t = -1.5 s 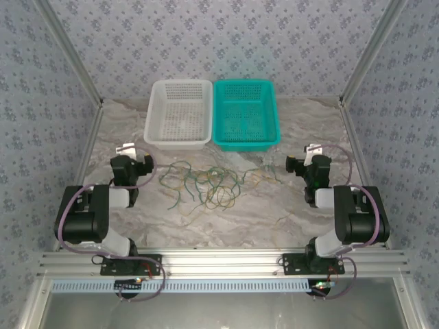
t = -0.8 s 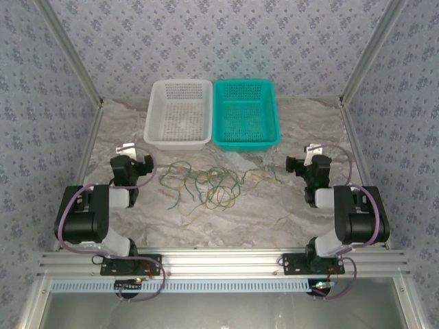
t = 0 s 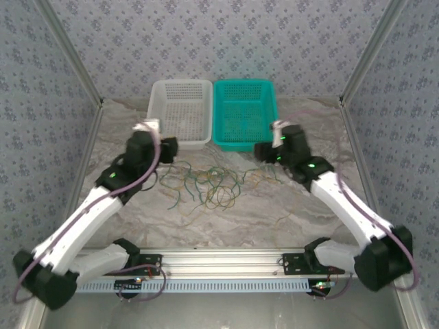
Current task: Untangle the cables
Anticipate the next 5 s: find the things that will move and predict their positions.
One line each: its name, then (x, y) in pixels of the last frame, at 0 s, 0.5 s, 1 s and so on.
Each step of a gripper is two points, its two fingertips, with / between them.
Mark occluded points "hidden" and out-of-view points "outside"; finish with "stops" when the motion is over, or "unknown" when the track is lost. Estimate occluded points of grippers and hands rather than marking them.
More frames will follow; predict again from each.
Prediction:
green cable: (261, 173) (261, 173) (261, 173) (260, 160) (250, 155) (236, 160) (233, 161) (234, 178) (235, 186) stops
yellow cable: (269, 191) (269, 191) (269, 191) (267, 183) (261, 178) (251, 179) (247, 180) (243, 187) (239, 191) (237, 191) (235, 192)
robot's left gripper: (161, 140)/(173, 139) (195, 167)/(208, 168) (194, 164)/(208, 167) (192, 155)/(208, 158) (199, 142)/(212, 148) (212, 142)/(222, 154) (206, 142)/(216, 148) (193, 134)/(203, 139) (206, 136)/(218, 145) (220, 149)/(223, 151) (219, 144)/(219, 144)
robot's right gripper: (259, 146)/(273, 144) (252, 167)/(266, 166) (250, 174)/(252, 174) (259, 155)/(260, 155) (247, 146)/(247, 146) (231, 149)/(232, 148) (235, 153)/(235, 152) (238, 164)/(238, 164) (232, 172)/(232, 172) (231, 170)/(232, 169) (227, 176)/(233, 165)

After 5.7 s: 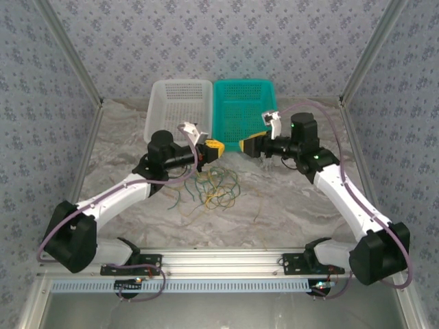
green cable: (215, 174) (213, 176) (209, 178) (208, 176) (212, 174) (218, 165) (221, 149) (221, 138) (218, 132) (217, 139) (223, 143)
yellow cable: (226, 188) (223, 188) (220, 188) (219, 186) (224, 184) (230, 178) (230, 169) (228, 163) (216, 158) (212, 160) (218, 165)
robot's left gripper: (224, 147)/(224, 147) (220, 146)/(220, 146) (200, 134)/(200, 134) (195, 135)/(195, 135) (193, 137)/(193, 137) (182, 123)/(200, 133) (221, 133)/(236, 151) (218, 146)/(218, 146) (184, 137)/(184, 137) (175, 139)/(175, 139) (184, 140)/(184, 140)
robot's right gripper: (240, 143)/(249, 139) (216, 156)/(221, 150) (238, 165)/(245, 157) (225, 171)/(228, 164) (226, 160)/(226, 159) (232, 145)/(232, 145) (233, 139)/(234, 138) (248, 133)/(249, 132) (273, 129)/(274, 129) (287, 133)/(287, 133) (280, 133)/(280, 133)

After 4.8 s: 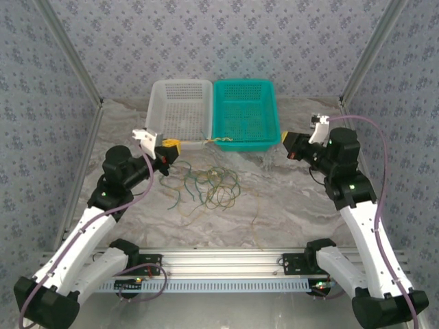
green cable: (221, 141) (226, 149) (230, 135) (232, 143) (232, 145) (230, 143) (256, 137) (284, 130) (290, 125) (263, 122) (257, 119)
yellow cable: (213, 162) (226, 172) (233, 165) (236, 171) (232, 171) (225, 167) (214, 155) (200, 154) (194, 163) (207, 144) (196, 127)
robot's left gripper: (178, 141)/(178, 141) (228, 148)/(228, 148) (271, 157)/(277, 172) (191, 125)/(205, 145) (193, 146)/(207, 160) (206, 143)/(206, 144) (172, 132)/(172, 132) (156, 124)/(156, 124) (161, 128)/(161, 128) (197, 108)/(197, 108) (184, 58)/(184, 58)
robot's right gripper: (286, 134)/(287, 134) (267, 131)/(268, 131) (283, 124)/(284, 124) (291, 122)/(291, 123) (285, 121)/(286, 121) (278, 123)/(278, 123) (308, 125)/(308, 126) (327, 128)/(327, 128) (332, 120)/(332, 121) (295, 105)/(296, 106) (294, 101)/(295, 101)

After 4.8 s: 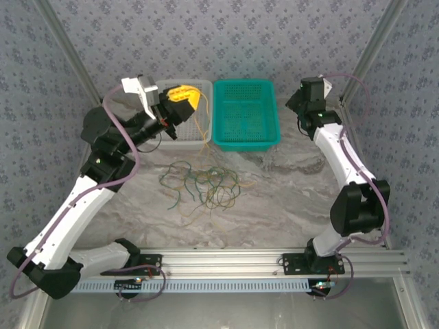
green cable: (259, 119) (252, 118) (245, 116) (237, 111) (225, 101) (202, 83) (187, 102) (184, 113) (181, 123) (180, 130) (180, 130)
yellow cable: (204, 141) (178, 101) (159, 70) (166, 75) (171, 79) (179, 91) (149, 120) (158, 117) (166, 115) (176, 107) (189, 90)
robot's left gripper: (197, 91)/(197, 91) outside outside (167, 17)/(167, 17) (171, 8)/(171, 8) (141, 17)/(141, 17) (147, 66)/(147, 66) (154, 64)/(154, 64) (151, 55)/(151, 55) (150, 52)/(150, 52) (142, 82)/(142, 82)
robot's right gripper: (300, 99)/(300, 100) (287, 106)/(288, 106) (287, 109)/(287, 109) (284, 109)/(284, 109) (266, 83)/(267, 83) (237, 64)/(238, 64) (212, 89)/(213, 90) (186, 105)/(205, 106) (196, 107)/(214, 98) (154, 125)/(160, 118) (197, 75)/(198, 74)

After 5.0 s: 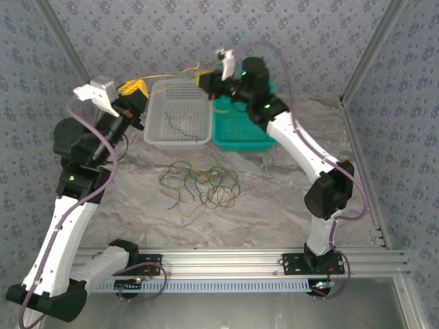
yellow cable: (189, 90) (232, 93) (247, 101) (246, 113) (243, 121) stops
robot's left gripper: (141, 81)/(141, 81) (198, 99)/(198, 99) (230, 99)/(230, 99) (235, 112)/(236, 112) (229, 119)/(229, 119) (228, 119)/(229, 119) (224, 122)/(231, 124) (225, 98)/(243, 105) (179, 147)/(196, 150) (169, 188)/(181, 187) (167, 185)/(173, 184)
robot's right gripper: (196, 76)/(197, 76) (229, 45)/(229, 45) (259, 60)/(260, 60) (259, 78)/(260, 78) (247, 98)/(265, 97) (265, 102)/(286, 100) (267, 110)/(286, 115) (266, 112)/(287, 117) (241, 169)/(257, 167) (233, 179)/(244, 176) (230, 170)/(241, 166)

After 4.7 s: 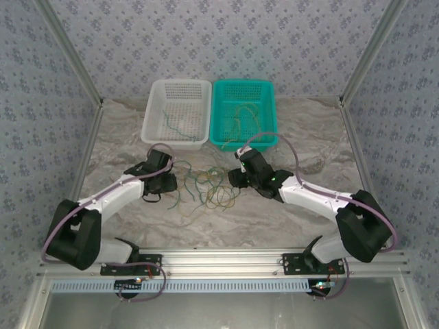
green cable: (176, 180) (177, 173) (178, 165) (183, 154) (194, 148) (196, 137) (197, 136) (198, 136) (196, 137) (198, 138) (214, 156)
yellow cable: (177, 180) (178, 174) (180, 167) (187, 156) (196, 151) (197, 141) (197, 140) (198, 141) (197, 141) (199, 141) (216, 160)
robot's left gripper: (162, 186)/(172, 184) (169, 184)/(171, 183) (160, 173)/(160, 173) (166, 161)/(166, 161) (176, 157)/(176, 157) (175, 143)/(175, 143) (176, 143)/(176, 143) (175, 144)/(175, 144) (175, 145)/(175, 145) (179, 147)/(179, 147) (175, 146)/(181, 148)
robot's right gripper: (232, 174)/(243, 171) (229, 172)/(240, 168) (225, 167)/(237, 162) (231, 149)/(243, 145) (229, 161)/(240, 153) (223, 164)/(233, 151) (223, 164)/(231, 147) (221, 155)/(221, 154) (225, 156)/(227, 151) (218, 160)/(226, 147) (218, 153)/(218, 152)

